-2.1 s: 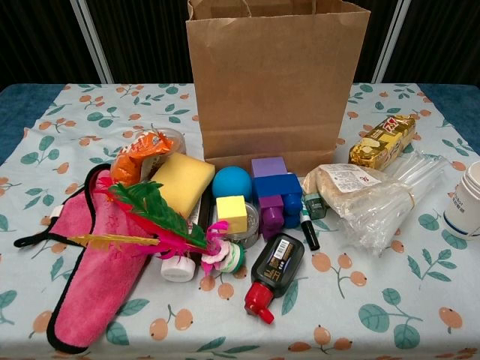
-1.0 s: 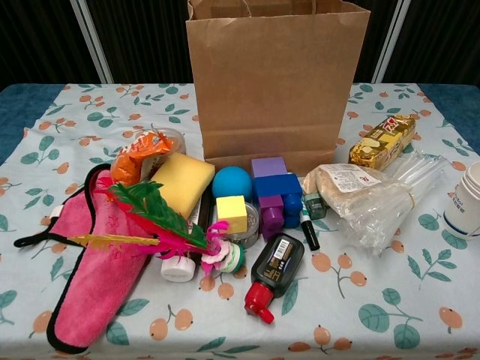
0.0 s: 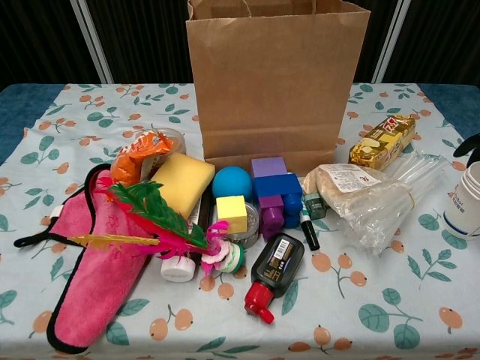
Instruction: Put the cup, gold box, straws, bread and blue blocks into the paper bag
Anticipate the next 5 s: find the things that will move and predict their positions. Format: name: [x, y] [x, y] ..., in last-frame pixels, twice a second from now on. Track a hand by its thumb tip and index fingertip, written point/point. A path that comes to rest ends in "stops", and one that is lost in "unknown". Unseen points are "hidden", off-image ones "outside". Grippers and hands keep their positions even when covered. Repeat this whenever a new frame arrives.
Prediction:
white paper cup stack: [467, 202] [474, 170] hidden hidden hidden hidden hidden hidden hidden hidden hidden
five-fingered robot hand: [478, 214]/[467, 166] outside outside outside outside outside outside outside [435, 115]/[393, 67] [407, 137]/[365, 101] [399, 155]/[363, 123]

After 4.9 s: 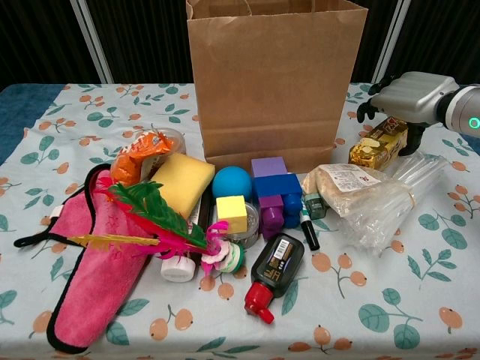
gold snack box: [383, 143] [385, 138] [403, 101] hidden hidden hidden hidden [320, 4] hidden hidden hidden
five-fingered robot hand: [400, 154]/[360, 121] [399, 152]/[374, 126] [416, 110]/[392, 81] outside outside outside outside outside outside outside outside

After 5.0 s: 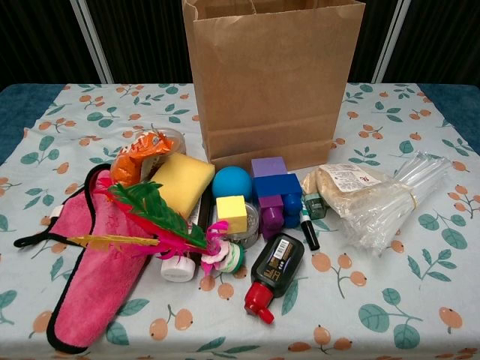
bundle of clear straws: [395, 202] [395, 202] [395, 202] [393, 200] [412, 168] [443, 16] hidden hidden hidden [323, 2] hidden
bread in clear wrapper: [349, 190] [349, 190] [349, 190] [349, 189] [351, 173] [355, 197] [356, 201] stops
five-fingered robot hand: outside [468, 214]/[409, 144] [437, 210]/[385, 150] [416, 203]/[392, 175] [433, 168]/[420, 148] outside outside outside outside outside outside

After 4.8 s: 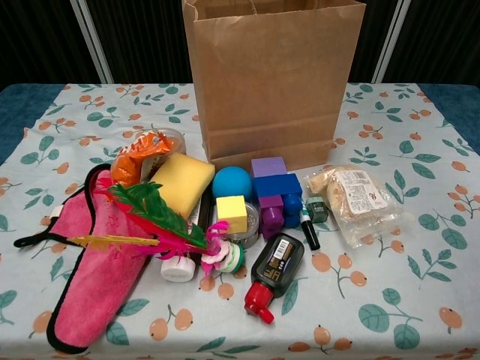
bread in clear wrapper: [356, 201] [356, 201] [356, 201] [356, 201] [357, 204] [358, 209] [368, 201] hidden hidden hidden hidden
five-fingered robot hand: outside outside outside [402, 212]/[364, 123] [369, 223]/[333, 141] [361, 225]/[333, 167] [371, 205]/[358, 166] outside outside outside outside

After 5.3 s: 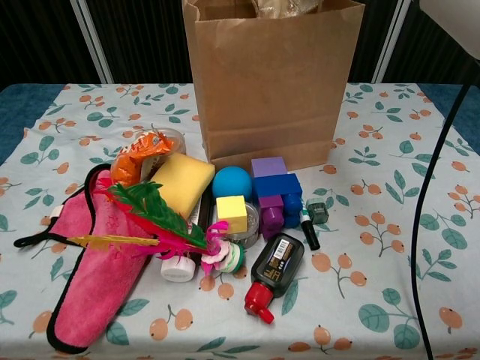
blue and purple toy blocks: [277, 202] [277, 202] [277, 202] [277, 202] [277, 202] [277, 202] [277, 202] [277, 202] [276, 202] [280, 191] [254, 90]
five-fingered robot hand: outside outside outside outside [399, 207]/[353, 135] [324, 214]/[280, 146] [300, 223]/[261, 158] [293, 216]/[265, 169] [289, 213]/[269, 178] [293, 203]/[277, 173] [272, 101]/[250, 64]

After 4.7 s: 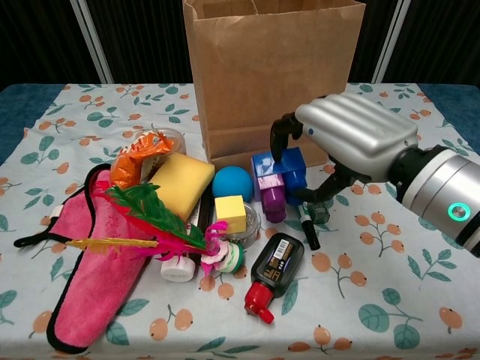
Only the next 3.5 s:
blue and purple toy blocks: [279, 182] [237, 29] hidden hidden [281, 22] hidden hidden hidden
five-fingered robot hand: [293, 193]/[277, 160] [257, 40]/[233, 0] outside outside outside outside outside outside

